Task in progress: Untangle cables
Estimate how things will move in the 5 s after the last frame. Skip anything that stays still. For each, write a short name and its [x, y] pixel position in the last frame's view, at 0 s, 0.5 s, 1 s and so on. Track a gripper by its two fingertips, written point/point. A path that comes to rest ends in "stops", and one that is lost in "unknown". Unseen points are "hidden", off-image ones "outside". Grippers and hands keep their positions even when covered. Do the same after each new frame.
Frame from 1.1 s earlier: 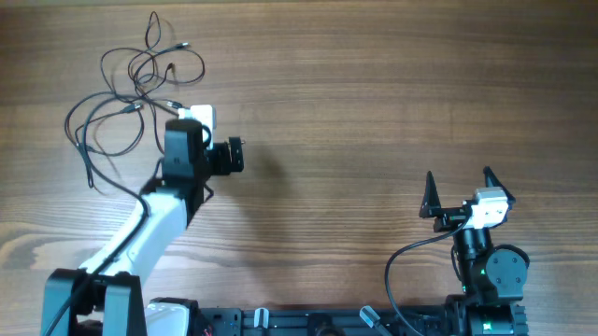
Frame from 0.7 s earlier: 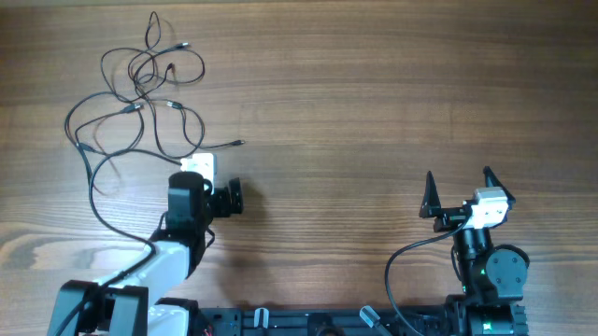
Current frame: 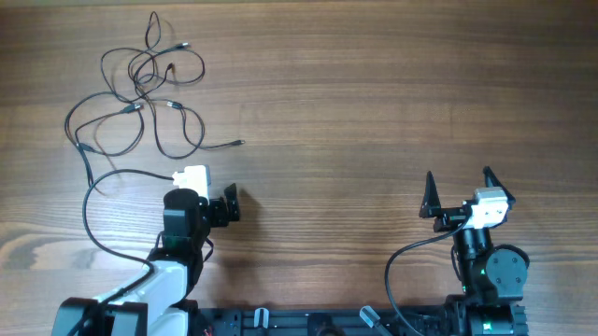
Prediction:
robot's left gripper: [193, 193]/[233, 190] [188, 201]/[229, 196] [186, 212]/[228, 207] [178, 191]/[223, 190] [165, 179]/[214, 181] stops

